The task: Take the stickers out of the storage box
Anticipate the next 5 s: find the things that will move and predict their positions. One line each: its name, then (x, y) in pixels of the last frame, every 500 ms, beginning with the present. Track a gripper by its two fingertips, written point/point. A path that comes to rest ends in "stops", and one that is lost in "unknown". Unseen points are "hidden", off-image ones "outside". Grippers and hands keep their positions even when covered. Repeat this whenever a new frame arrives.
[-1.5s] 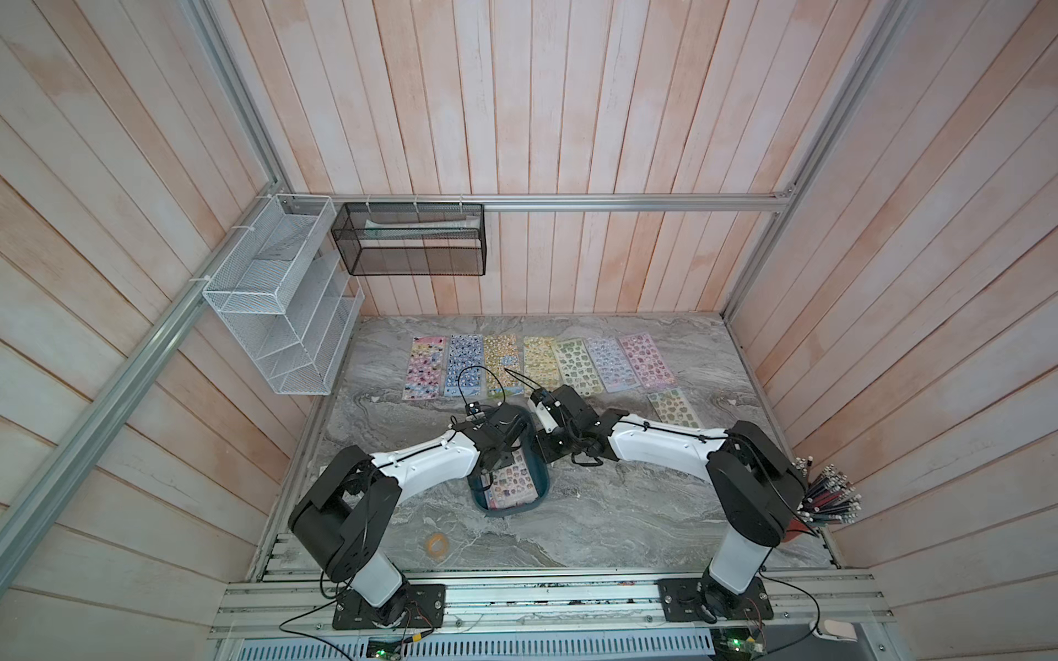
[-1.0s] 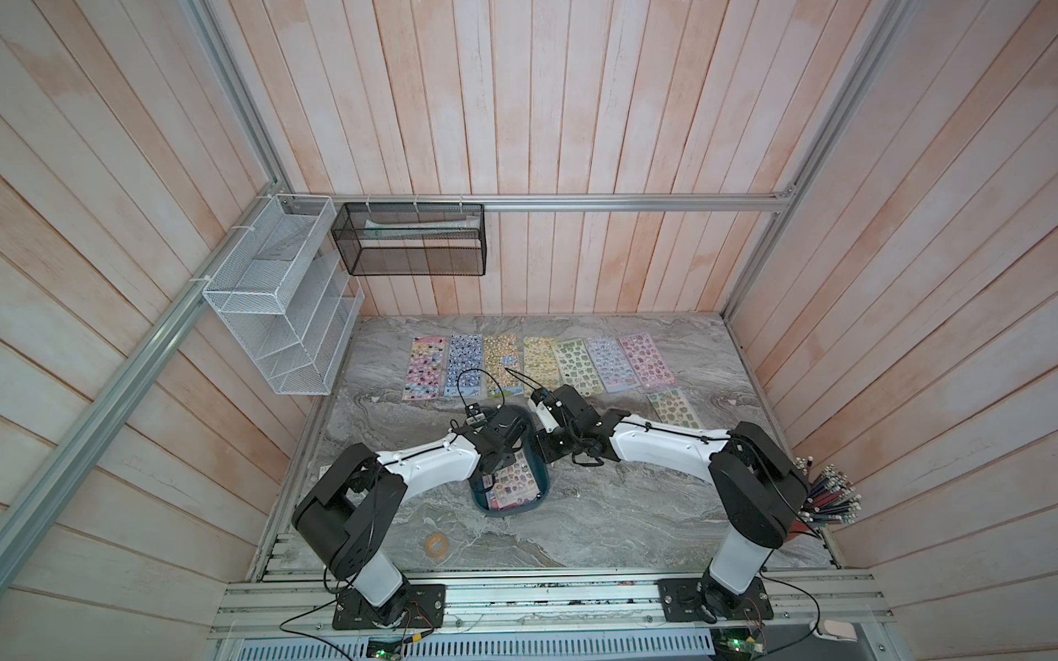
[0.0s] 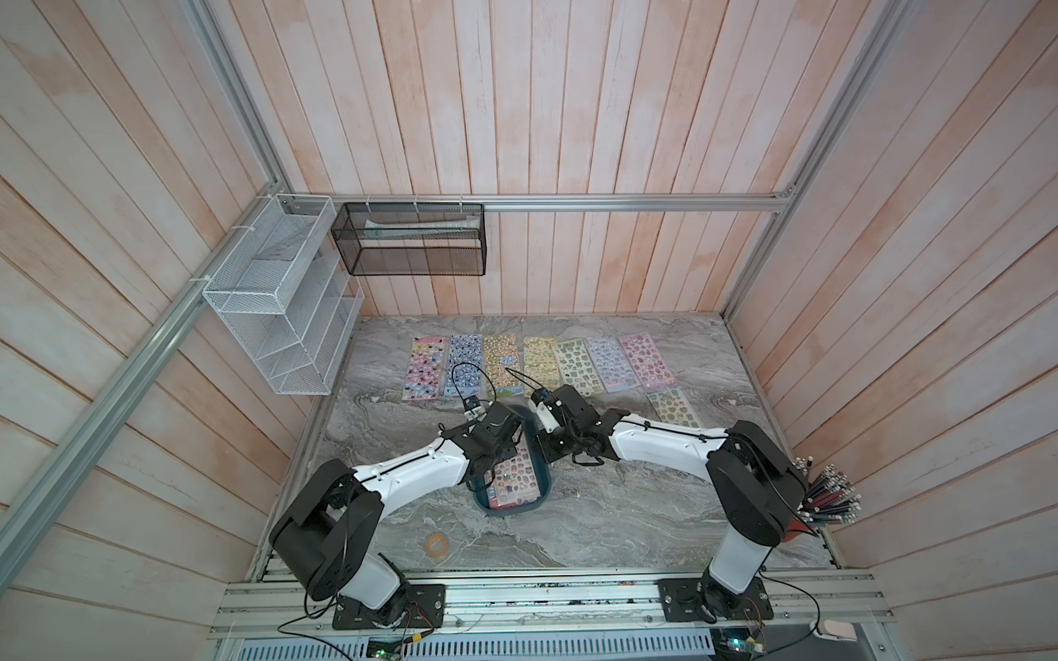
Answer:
teal storage box: (508, 461) (508, 461) (509, 461) (513, 461) (518, 462) (532, 456) (581, 402) (620, 359) (630, 354) stops
pale pink sticker sheet: (508, 468) (510, 466) (512, 465) (515, 462) (514, 461) (504, 433) (501, 452) (533, 459) (600, 436) (632, 433) (638, 433)
blue and coral sticker sheet: hidden hidden (508, 469) (512, 469) (516, 471) (532, 463) (575, 407) (610, 364) (620, 357) stops
robot's left gripper: (488, 449)/(504, 442) (486, 455)/(504, 449) (494, 453)/(505, 449) (505, 444)/(511, 441) (507, 442)/(507, 442) (495, 412)/(495, 412) (460, 426)/(461, 426) (518, 446)/(518, 446) (585, 417)/(585, 417) (615, 418)/(615, 418) (620, 419)/(620, 419)
robot's right gripper: (532, 448)/(540, 445) (532, 448)/(539, 445) (531, 449)/(538, 445) (533, 449)/(539, 446) (535, 448)/(541, 445) (549, 440)/(551, 440) (601, 391)/(603, 391) (654, 354)/(656, 355) stops

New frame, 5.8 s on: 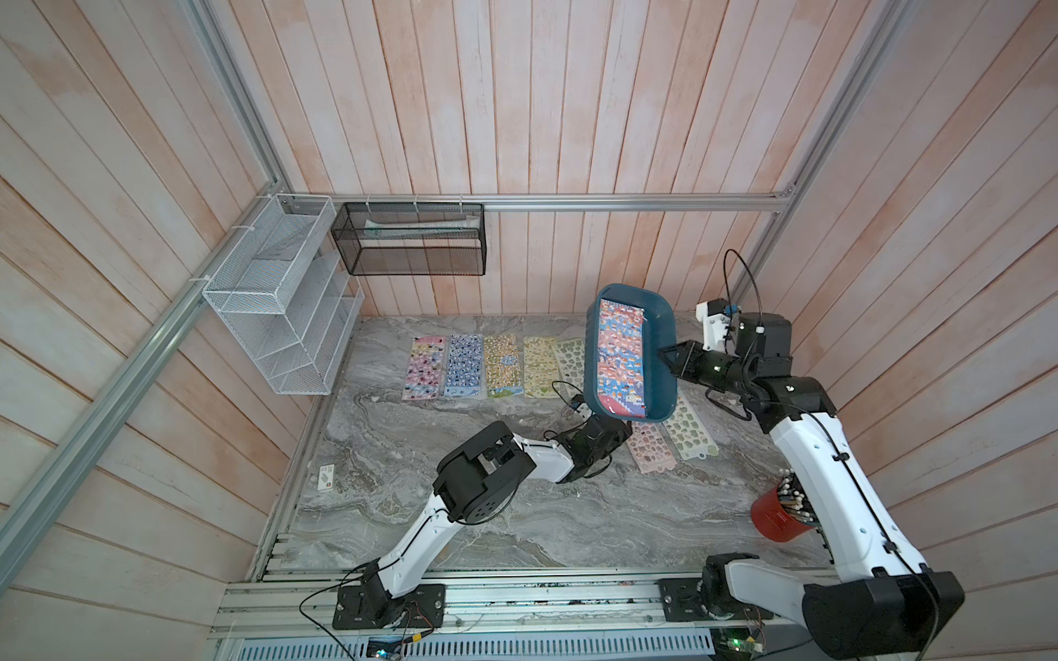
teal storage box: (630, 352) (614, 367) (580, 415) (556, 457) (557, 455) (557, 452) (555, 452) (555, 453) (550, 456) stops
blue and coral sticker sheet: (620, 357) (605, 372) (574, 420) (553, 462) (554, 460) (553, 457) (550, 457) (550, 458) stops
robot's left gripper: (619, 427)/(630, 418) (576, 431)/(592, 421) (499, 438)/(516, 431) (505, 448)/(524, 444) (520, 458)/(539, 455) (521, 453)/(540, 449) (521, 421)/(543, 418) (529, 433)/(549, 431) (528, 445)/(546, 443) (522, 445)/(545, 443) (518, 446)/(544, 443)
robot's right gripper: (659, 352)/(660, 353) (651, 355)/(652, 356) (599, 410)/(601, 410) (579, 445)/(581, 445) (581, 444)/(583, 444) (582, 442)/(584, 442) (579, 441)/(581, 441) stops

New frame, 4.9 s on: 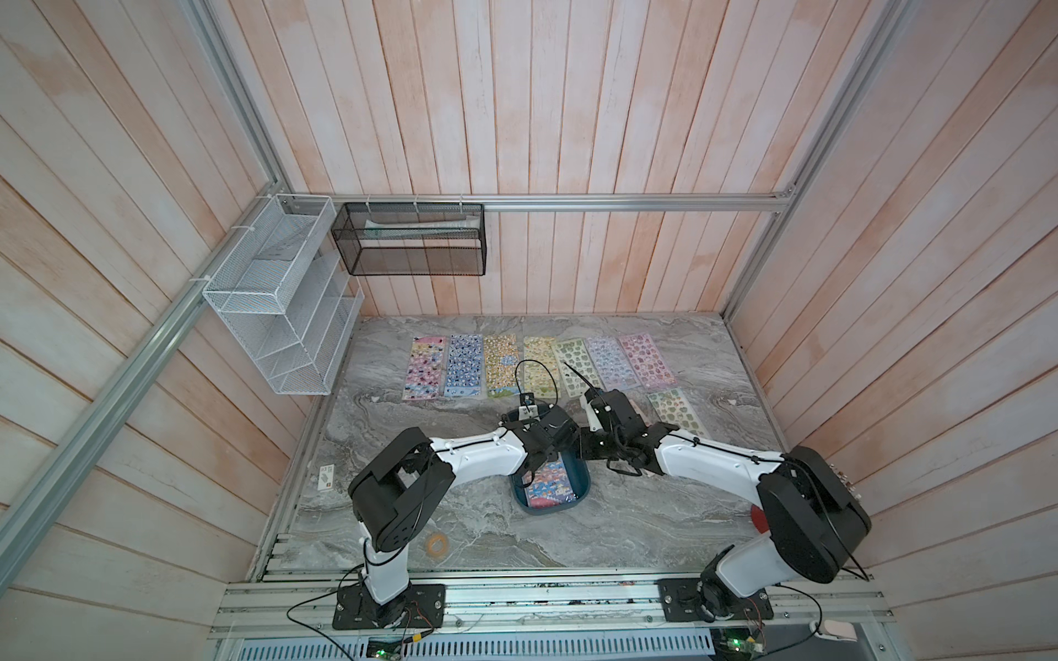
teal storage box: (546, 459) (546, 459) (546, 459) (546, 459) (547, 459) (547, 459) (550, 456) (565, 440) (607, 395) (613, 372) (613, 372)
blue and coral sticker sheet: (546, 464) (546, 464) (548, 463) (550, 463) (550, 462) (548, 459) (530, 448) (484, 430) (499, 486) (557, 468) (595, 456)
lilac cartoon sticker sheet: hidden hidden hidden hidden hidden (544, 466) (547, 463) (560, 448) (598, 403) (603, 380) (603, 380)
robot's left gripper: (519, 444)/(545, 442) (518, 447)/(549, 442) (521, 447)/(547, 442) (527, 443)/(550, 438) (535, 439)/(545, 437) (542, 435)/(542, 435) (537, 409)/(537, 409) (466, 403)/(466, 403) (484, 457)/(484, 457) (537, 442)/(537, 442) (572, 432)/(572, 432)
robot's right gripper: (573, 443)/(575, 443) (572, 444)/(574, 444) (572, 444)/(574, 444) (572, 444)/(574, 444) (572, 444)/(574, 444) (572, 444)/(574, 444) (574, 444)/(576, 444) (595, 424)/(597, 424) (640, 389)/(642, 390) (646, 367)/(648, 368) (647, 366)/(649, 367)

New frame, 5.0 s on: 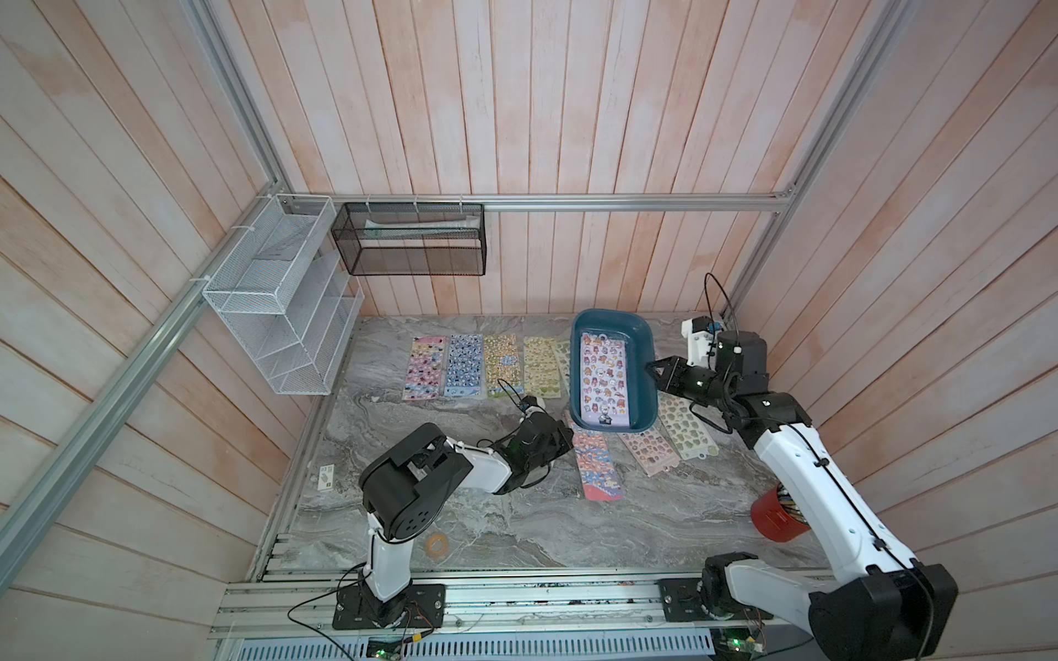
teal storage box: (613, 372) (615, 370) (615, 370) (615, 370) (615, 370) (615, 370) (579, 407) (546, 443) (539, 449) stops
lilac cartoon sticker sheet: (603, 380) (605, 378) (605, 378) (605, 378) (605, 378) (605, 378) (575, 415) (545, 451) (538, 456) stops
robot's left gripper: (572, 432)/(572, 432) (581, 427)/(581, 427) (588, 425)/(588, 425) (574, 427)/(574, 427) (580, 428)/(580, 428) (575, 430)/(586, 422) (513, 432)/(528, 423) (482, 426)/(499, 419) (507, 441)/(527, 436) (515, 445)/(536, 439) (513, 445)/(540, 440)
robot's right gripper: (647, 366)/(649, 367) (648, 366)/(650, 366) (648, 366)/(650, 366) (648, 366)/(650, 367) (648, 366)/(650, 367) (648, 366)/(650, 367) (612, 392)/(614, 392) (572, 432)/(574, 433) (568, 436)/(570, 437) stops

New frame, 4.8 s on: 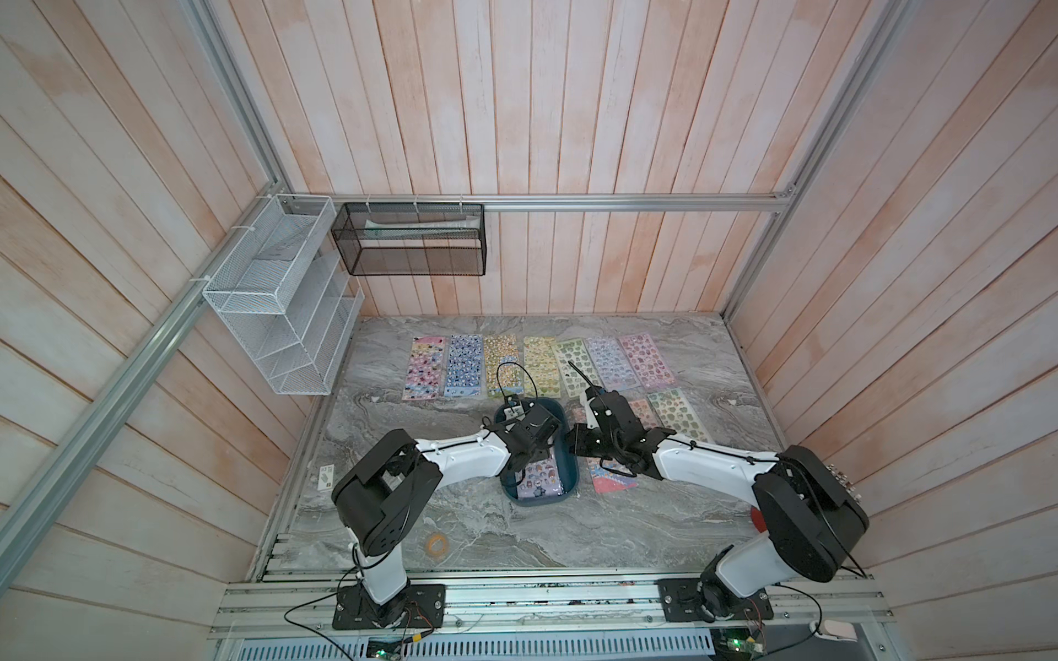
robot's left gripper: (514, 447)/(539, 442) (507, 445)/(536, 440) (506, 443)/(540, 438) (509, 445)/(544, 439) (518, 448)/(546, 442) (525, 439)/(549, 432) (536, 438)/(542, 436) (536, 436)/(542, 434) (532, 439)/(542, 436) stops

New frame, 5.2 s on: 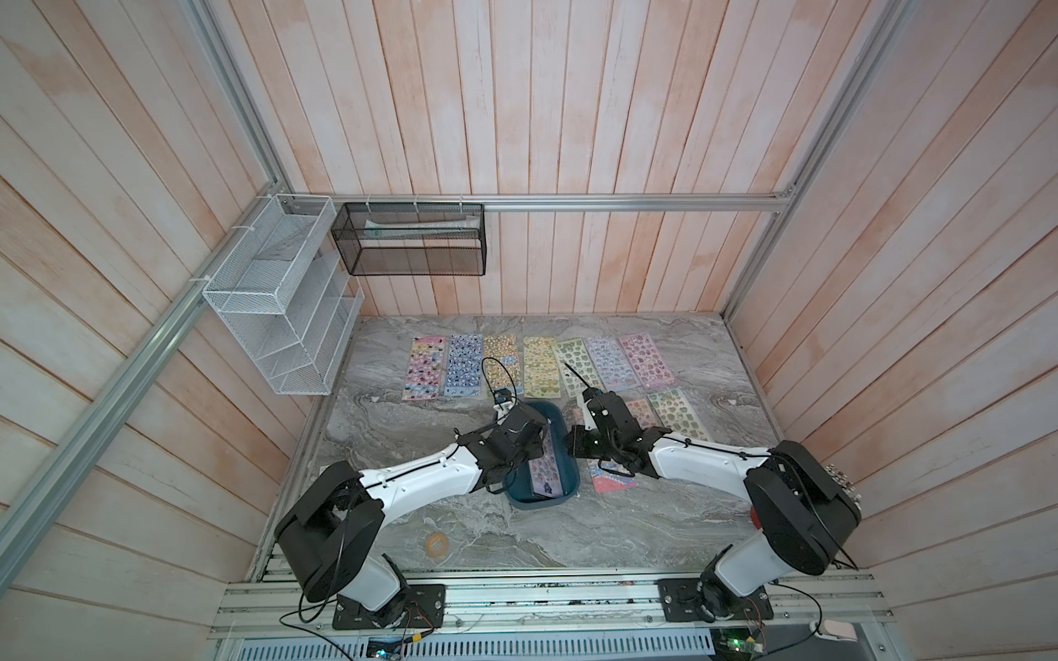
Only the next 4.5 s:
robot's left gripper: (525, 438)/(531, 436) (513, 442)/(536, 438) (512, 453)/(538, 448) (509, 453)/(536, 448) (514, 448)/(532, 444) (509, 450)/(535, 444) (511, 453)/(536, 446) (515, 448)/(536, 441) (518, 443)/(536, 438) (525, 438)/(534, 435)

